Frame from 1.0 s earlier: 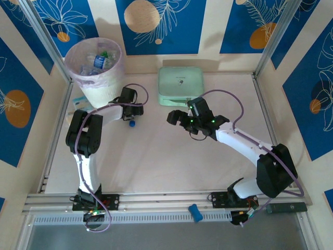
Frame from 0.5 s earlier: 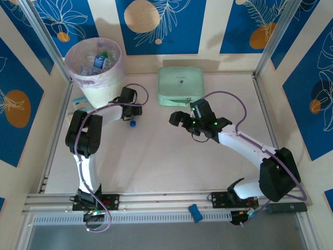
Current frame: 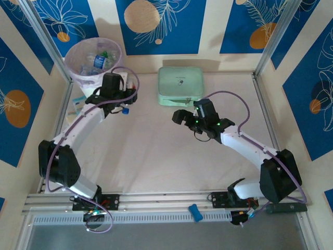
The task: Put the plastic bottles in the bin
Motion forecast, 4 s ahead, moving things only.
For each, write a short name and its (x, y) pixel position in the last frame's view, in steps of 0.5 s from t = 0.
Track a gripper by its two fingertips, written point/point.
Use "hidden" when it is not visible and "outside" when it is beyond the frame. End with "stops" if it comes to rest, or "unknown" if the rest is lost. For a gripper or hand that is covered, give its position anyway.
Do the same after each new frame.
clear plastic bottle with blue cap: (129, 97) (107, 81) (86, 65) (80, 58) (83, 59) stops
robot's left gripper: (126, 94)/(135, 94) (105, 57)/(115, 58) (74, 46)/(84, 45) (63, 49)/(73, 47) (71, 56)/(84, 53) (63, 46)/(82, 41) (83, 83)/(101, 79) (92, 118)/(111, 115) (96, 119)/(115, 120)
robot's right gripper: (176, 117)/(190, 124) (171, 108)/(185, 110) (165, 110)/(179, 107) (167, 113)/(181, 111) (171, 113)/(186, 112) (173, 114)/(188, 112) (208, 107)/(225, 110) (218, 112)/(236, 115) (215, 115)/(232, 117)

